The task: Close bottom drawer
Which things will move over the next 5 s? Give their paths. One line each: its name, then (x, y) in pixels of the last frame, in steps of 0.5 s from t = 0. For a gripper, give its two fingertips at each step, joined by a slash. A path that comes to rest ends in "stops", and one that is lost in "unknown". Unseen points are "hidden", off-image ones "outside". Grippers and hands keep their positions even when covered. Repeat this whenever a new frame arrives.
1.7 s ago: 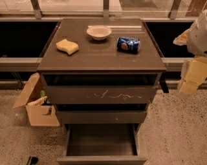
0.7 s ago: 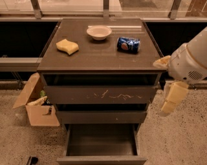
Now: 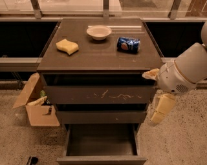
robot gripper with yellow fingers: (143, 76)/(151, 125) (134, 83)/(144, 131) (127, 91)/(137, 139) (120, 100)/(130, 146) (113, 109)/(123, 154) (109, 119)/(118, 162) (106, 125)/(116, 164) (104, 132)/(116, 164) (103, 142)/(116, 164) (104, 147)/(117, 164) (106, 153)/(120, 164)

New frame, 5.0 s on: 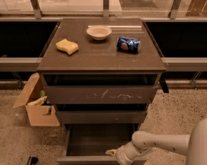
dark gray drawer: (102, 145) (102, 145) (102, 145) (102, 145) (102, 145) (102, 143) (102, 139) (102, 134) (102, 130) stops
robot gripper with yellow fingers: (106, 153)/(120, 164) (109, 162)/(125, 164) (112, 164)/(127, 164) (113, 164)/(127, 164) (114, 164)/(127, 164) (114, 164)/(126, 164) (116, 155)/(125, 164) (118, 144)/(124, 164) (119, 138)/(124, 164) (121, 136)/(125, 163) (123, 135)/(126, 162)

